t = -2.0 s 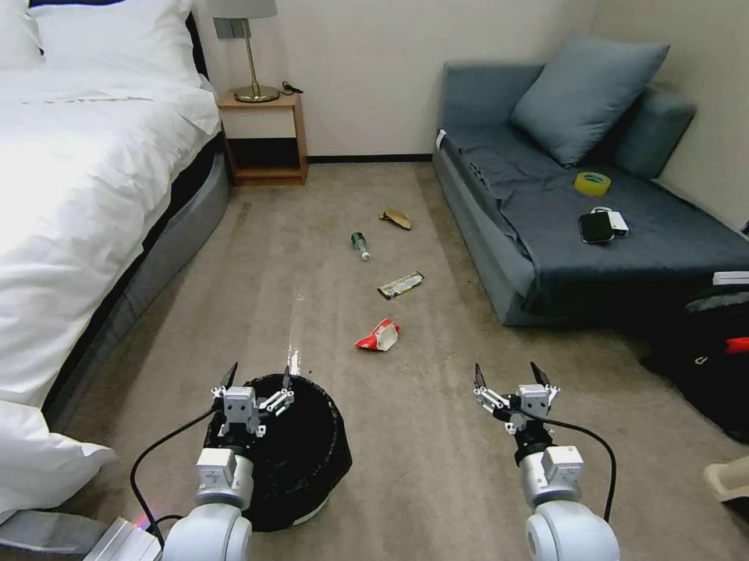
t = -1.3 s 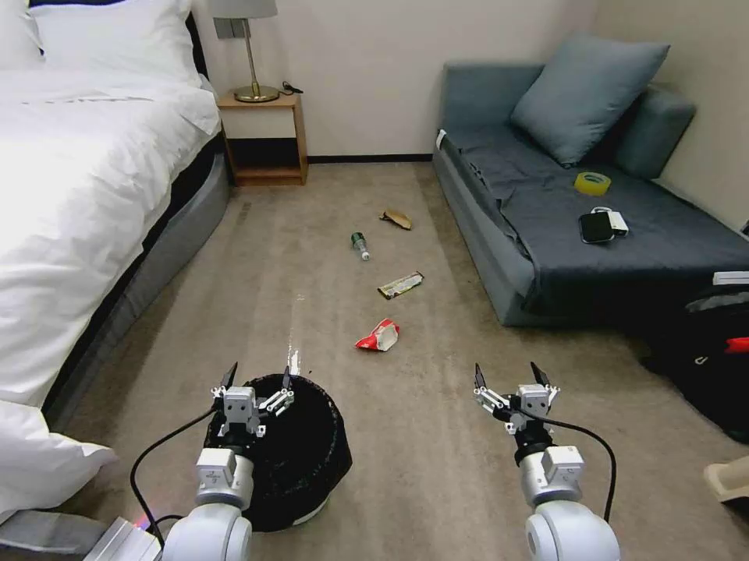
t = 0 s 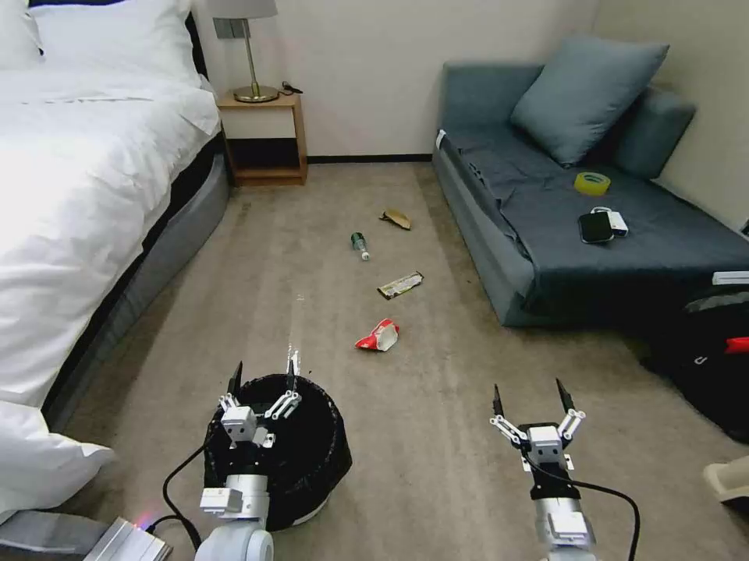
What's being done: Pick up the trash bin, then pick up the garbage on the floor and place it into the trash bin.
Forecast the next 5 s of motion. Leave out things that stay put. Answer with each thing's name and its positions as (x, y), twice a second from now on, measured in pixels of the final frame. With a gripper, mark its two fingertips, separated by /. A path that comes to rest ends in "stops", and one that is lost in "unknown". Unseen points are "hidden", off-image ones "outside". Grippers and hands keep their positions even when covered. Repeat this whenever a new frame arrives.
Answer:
black-lined trash bin: (279, 451) (279, 451) (279, 451) (279, 451) (280, 451) (290, 452) (298, 452) (303, 440) (301, 405) (295, 396) (289, 388)
robot's left gripper: (241, 370)/(293, 367) (221, 380)/(273, 374) (200, 369)/(252, 362) (205, 401)/(253, 393) (218, 417)/(264, 409) (239, 422)/(263, 416) (253, 423)/(259, 422) (254, 405)/(256, 404) (248, 383)/(251, 382) (243, 368)/(245, 368) (234, 363)/(236, 362)
robot's right gripper: (558, 384)/(498, 390) (543, 369)/(485, 380) (543, 367)/(485, 378) (546, 363)/(488, 373) (545, 361)/(486, 371) (545, 361)/(487, 371) (547, 361)/(488, 369) (548, 358)/(489, 367) (548, 354)/(488, 360) (535, 367)/(480, 375) (529, 369)/(476, 380)

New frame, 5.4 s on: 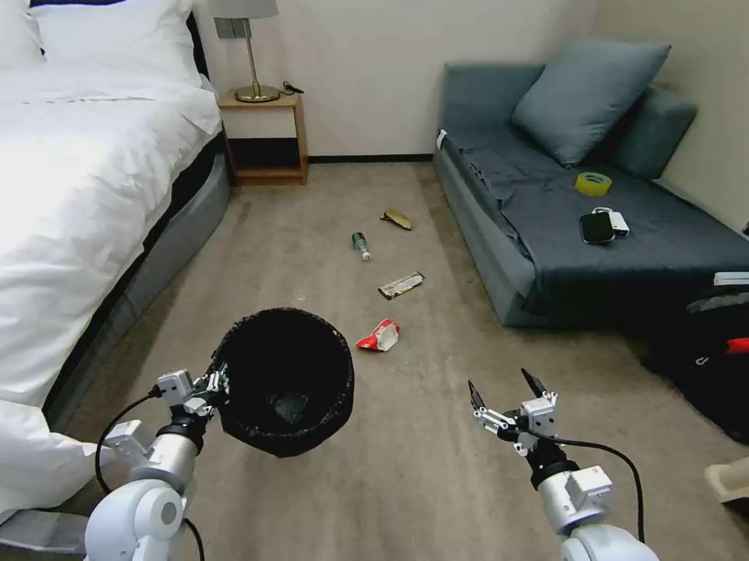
black-lined trash bin: (284, 381) (281, 375) (277, 372) (274, 369) (269, 368) (265, 367) (262, 369) (255, 372) (248, 375) (242, 378) (239, 382)
red and white snack bag: (379, 337) (379, 348) (380, 365) (382, 386) (382, 414) (381, 439) (381, 456) (381, 460) stops
yellow and silver wrapper: (400, 285) (401, 294) (402, 306) (404, 320) (405, 339) (406, 356) (407, 367) stops
robot's left gripper: (226, 360)/(229, 359) (220, 354)/(223, 353) (220, 352)/(223, 351) (214, 350)/(217, 349) (206, 349)/(209, 348) (206, 349)/(209, 348) (203, 351)/(206, 350) (191, 351)/(194, 350) (191, 356)/(193, 355) (182, 362)/(184, 361) (181, 366)/(183, 365)
robot's right gripper: (525, 374)/(472, 386) (522, 376)/(469, 388) (522, 377)/(470, 389) (521, 378)/(469, 389) (511, 380)/(460, 392) (504, 381)/(454, 393) (494, 382)/(445, 394) (455, 380)/(412, 394) (424, 389)/(386, 397) (411, 440)/(374, 437) (416, 450)/(379, 447)

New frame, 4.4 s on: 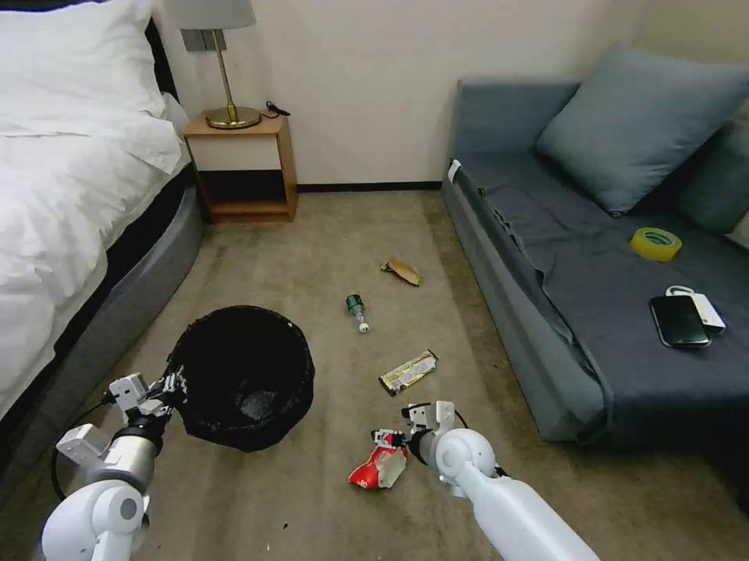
black-lined trash bin: (242, 377) (240, 382) (238, 385) (240, 385) (243, 386) (257, 387) (288, 391) (320, 397) (331, 401) (335, 400) (312, 386)
red and white snack bag: (382, 463) (382, 463) (382, 463) (379, 463) (381, 456) (396, 406) (409, 327) (384, 303) (359, 340) (335, 371) (312, 382)
robot's left gripper: (183, 362)/(185, 361) (181, 365)/(183, 364) (178, 368)/(181, 367) (182, 369)/(184, 368) (182, 369)/(185, 368) (196, 369)/(199, 368) (235, 368)/(237, 367) (268, 371)/(271, 371) (287, 376)/(289, 376) (285, 374)/(287, 373) (276, 369)/(278, 368)
robot's right gripper: (412, 435)/(375, 433) (419, 450)/(382, 446) (407, 457)/(370, 457) (404, 460)/(375, 462) (393, 461)/(384, 462) (403, 413)/(403, 413) (423, 322)/(423, 322) (388, 299)/(388, 299) (349, 351)/(349, 351) (350, 364)/(339, 371) (364, 355)/(331, 380)

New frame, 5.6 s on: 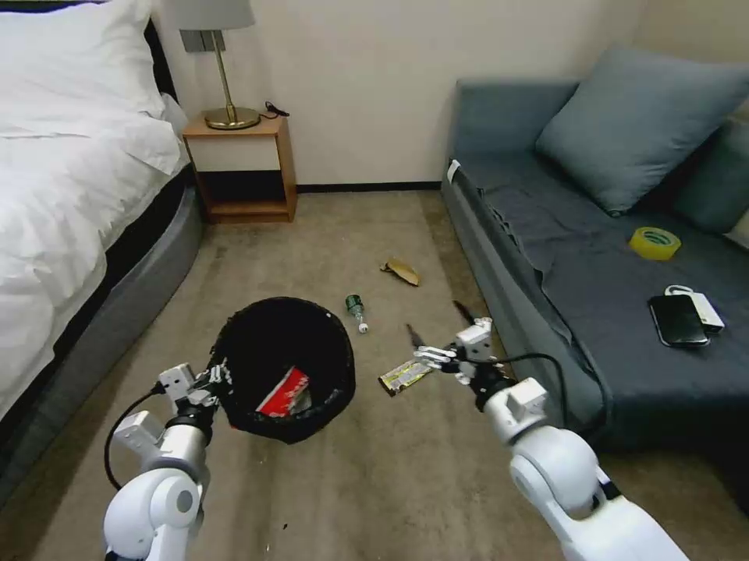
black-lined trash bin: (284, 369) (268, 369) (262, 367) (260, 366) (259, 364) (260, 359) (261, 358) (256, 360) (257, 363) (262, 369) (263, 372)
red and white snack bag: (286, 395) (272, 395) (268, 393) (266, 392) (265, 390) (268, 385) (270, 383) (266, 385) (267, 387) (272, 394) (272, 396)
yellow and silver wrapper: (408, 372) (408, 372) (408, 374) (410, 395) (412, 424) (414, 448) stops
robot's left gripper: (225, 355)/(228, 354) (207, 355)/(209, 354) (201, 353)/(203, 351) (198, 352)/(201, 351) (196, 350)/(199, 349) (200, 347)/(202, 345) (204, 344)/(206, 343) (194, 348)/(196, 347) (198, 349)/(200, 348) (204, 356)/(206, 355) (204, 362)/(206, 361)
robot's right gripper: (457, 306)/(409, 328) (490, 321)/(438, 335) (487, 320)/(436, 334) (484, 324)/(434, 339) (479, 327)/(430, 343) (468, 342)/(422, 356) (424, 361)/(387, 371) (432, 390)/(397, 392) (459, 419)/(424, 410) (467, 435)/(431, 425) (460, 445)/(426, 436)

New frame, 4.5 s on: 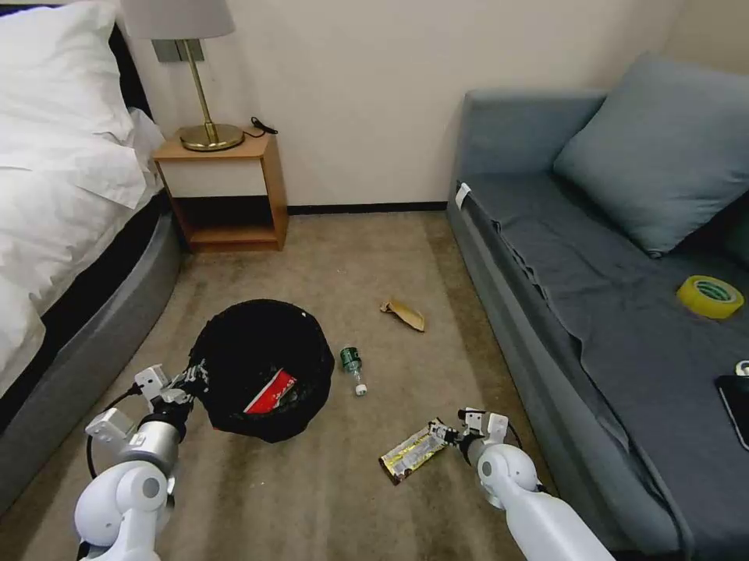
black-lined trash bin: (262, 369) (263, 372) (264, 375) (264, 378) (263, 382) (263, 384) (262, 385) (263, 385) (268, 382) stops
red and white snack bag: (272, 394) (272, 396) (272, 399) (273, 402) (271, 406) (271, 406) (270, 408) (270, 409) (274, 404) (282, 407) (275, 407)
yellow and silver wrapper: (413, 451) (410, 452) (407, 452) (403, 452) (394, 451) (385, 447) (379, 445) (382, 441) (393, 423) (401, 416) (401, 416)
robot's left gripper: (204, 356)/(206, 355) (204, 362)/(206, 361) (206, 363)/(208, 362) (207, 364)/(210, 362) (206, 368)/(208, 367) (206, 370)/(208, 369) (205, 370)/(207, 369) (206, 372)/(208, 370) (211, 367)/(214, 366) (225, 365)/(227, 364) (218, 366)/(220, 365)
robot's right gripper: (467, 435)/(431, 425) (460, 445)/(426, 436) (456, 443)/(422, 435) (433, 444)/(399, 437) (427, 443)/(394, 435) (418, 444)/(400, 440) (406, 444)/(406, 444) (408, 435)/(408, 435) (411, 412)/(411, 412) (433, 378)/(433, 378) (439, 392)/(435, 392)

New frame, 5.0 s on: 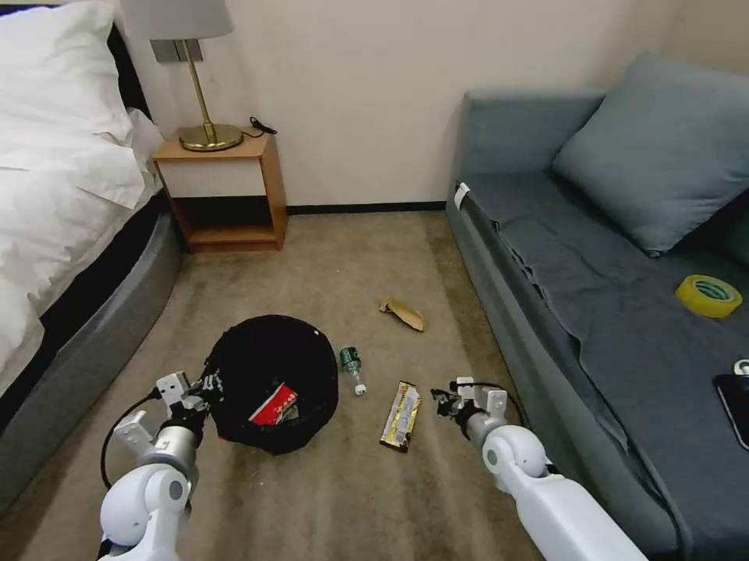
black-lined trash bin: (273, 383) (261, 390) (263, 394) (264, 397) stops
red and white snack bag: (275, 407) (266, 414) (267, 417) stops
yellow and silver wrapper: (401, 416) (401, 416) (401, 416) (401, 416) (396, 416) (391, 415) (386, 414) (382, 411) (378, 408) (374, 406) (380, 388)
robot's left gripper: (218, 366)/(220, 365) (206, 375)/(209, 374) (210, 379)/(213, 378) (210, 381)/(213, 380) (208, 383)/(210, 382) (207, 385)/(209, 384) (206, 388)/(208, 386) (205, 392)/(207, 391) (204, 395)/(207, 394) (207, 390)/(209, 389) (209, 384)/(211, 383)
robot's right gripper: (439, 392)/(435, 392) (418, 413)/(396, 409) (428, 420)/(396, 412) (423, 419)/(391, 413) (416, 424)/(383, 420) (404, 427)/(372, 424) (401, 428)/(374, 427) (390, 433)/(381, 433) (381, 437)/(381, 437) (383, 418)/(383, 418) (392, 390)/(391, 390)

